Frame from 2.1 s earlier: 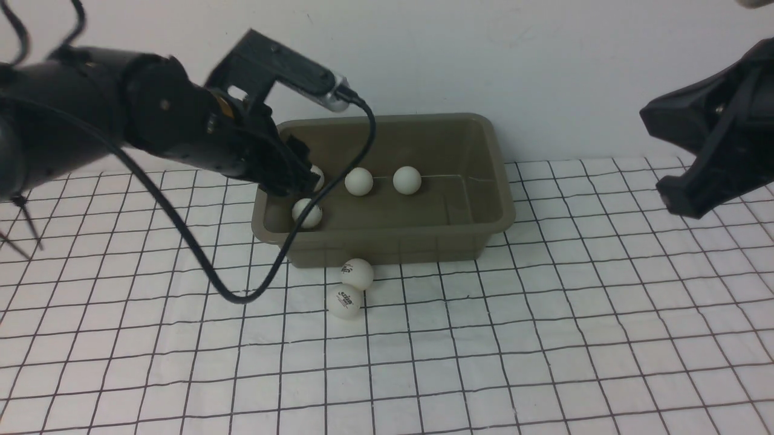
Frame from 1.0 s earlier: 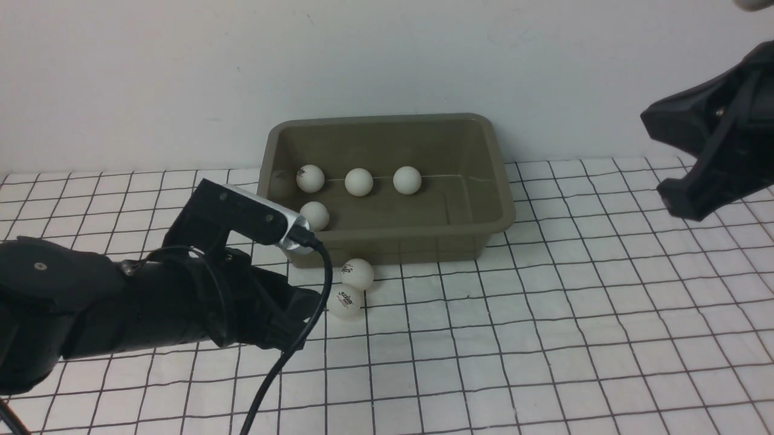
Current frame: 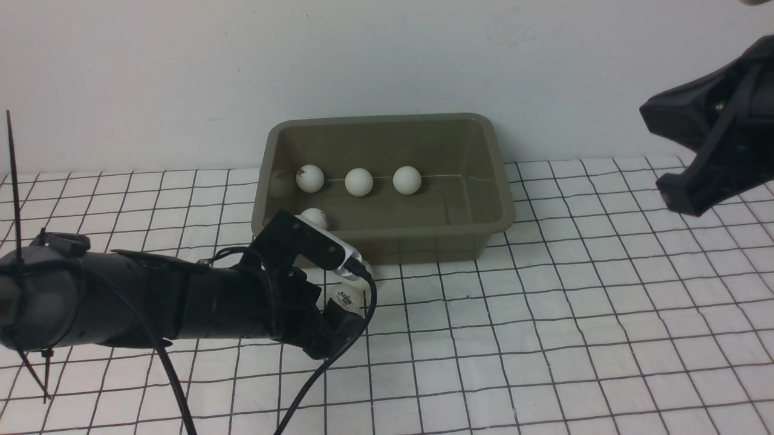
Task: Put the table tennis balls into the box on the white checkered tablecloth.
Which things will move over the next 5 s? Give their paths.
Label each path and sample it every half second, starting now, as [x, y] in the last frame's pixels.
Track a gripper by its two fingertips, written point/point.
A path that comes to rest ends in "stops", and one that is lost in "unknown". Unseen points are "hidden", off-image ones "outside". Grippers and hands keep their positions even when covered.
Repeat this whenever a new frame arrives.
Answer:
white table tennis ball: [345, 301] hidden hidden hidden [336, 234] [349, 190] [365, 184] [377, 196] [391, 195] [398, 197] [400, 199]
robot's left gripper: [331, 283]/[364, 307] [337, 299]/[364, 318] [340, 301]/[361, 315] [326, 247]/[351, 263] [341, 168]/[362, 186] [341, 120]/[371, 137] [345, 251]/[367, 269] [311, 333]/[334, 344] [320, 303]/[345, 314] [354, 291]/[378, 306] [356, 275]/[389, 295]

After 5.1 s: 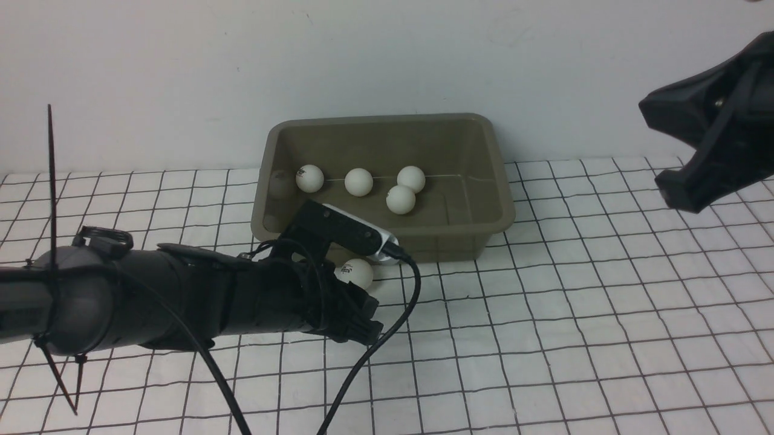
white table tennis ball: [357, 274] hidden hidden hidden hidden [379, 228] [393, 219] [416, 231] hidden hidden hidden
robot's left gripper: [356, 272]/[390, 291] [357, 276]/[380, 288] [358, 251]/[382, 263] [360, 259]/[385, 272] [360, 204]/[385, 219] [345, 162]/[366, 178] [329, 147]/[356, 166] [311, 79]/[343, 99] [386, 43]/[416, 65] [387, 255]/[398, 268] [295, 280]/[295, 280]
robot's right gripper: [652, 111]/[652, 111] [652, 111]/[652, 111] [651, 109]/[651, 109] [651, 108]/[651, 108] [651, 108]/[651, 108] [651, 107]/[651, 107] [665, 84]/[665, 84] [755, 20]/[755, 20] outside outside outside

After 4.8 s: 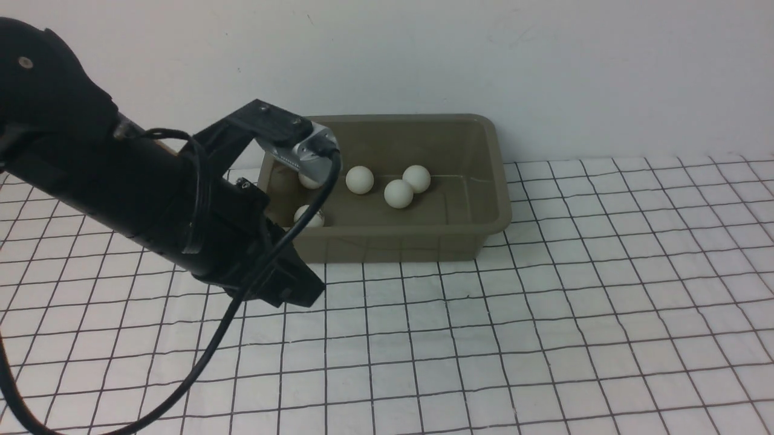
robot's left gripper: [324, 303]/[325, 303] [289, 257]/[289, 257] [290, 251]/[290, 251] [290, 249]/[290, 249] [295, 238]/[295, 238] [297, 237]/[297, 237] [300, 236]/[300, 236] [303, 236]/[303, 236] [305, 235]/[305, 235] [305, 235]/[305, 235] [305, 242]/[305, 242]

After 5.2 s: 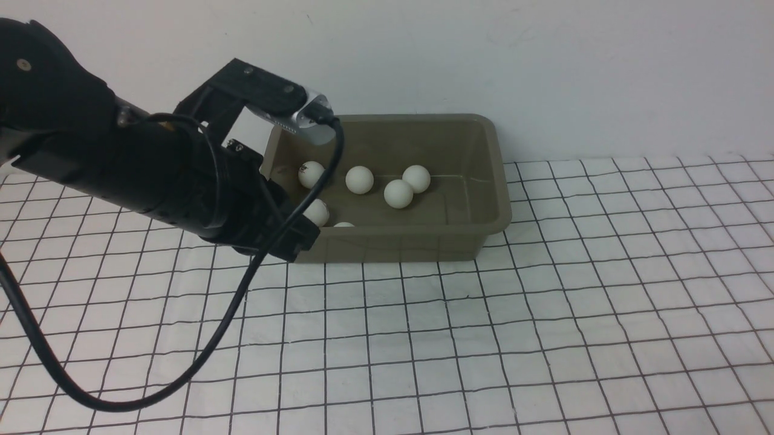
robot's left gripper: [312, 240]/[312, 240] [332, 181]/[332, 181] [316, 159]/[316, 159] [114, 162]/[114, 162] outside outside outside outside stops

